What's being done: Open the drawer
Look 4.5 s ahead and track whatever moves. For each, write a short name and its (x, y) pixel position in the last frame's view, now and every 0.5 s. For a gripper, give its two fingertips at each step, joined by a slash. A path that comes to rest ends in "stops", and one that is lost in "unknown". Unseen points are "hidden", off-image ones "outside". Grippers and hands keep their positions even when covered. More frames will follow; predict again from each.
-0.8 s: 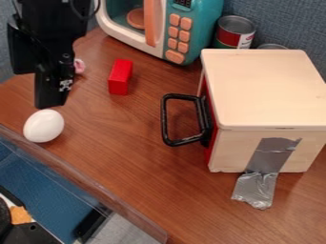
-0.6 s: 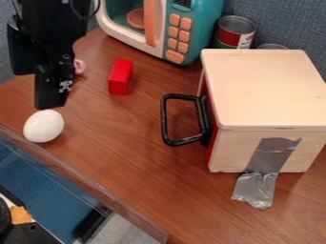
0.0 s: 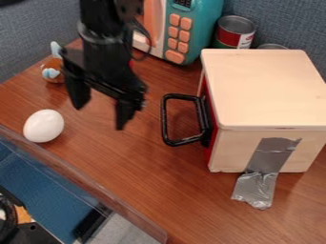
wooden drawer with red front and black handle: (247, 115) (247, 115) (247, 115) (247, 115) (247, 115) (234, 115) (220, 116) (204, 116) (185, 118) (175, 119)
black robot gripper: (78, 109)/(120, 129) (110, 111)/(154, 116) (131, 112)/(173, 111) (145, 127)/(185, 127) (154, 137)/(175, 138) (143, 136)/(156, 136) (129, 134)/(138, 135) (111, 134)/(121, 135) (91, 138)/(101, 138) (79, 138)/(90, 139)

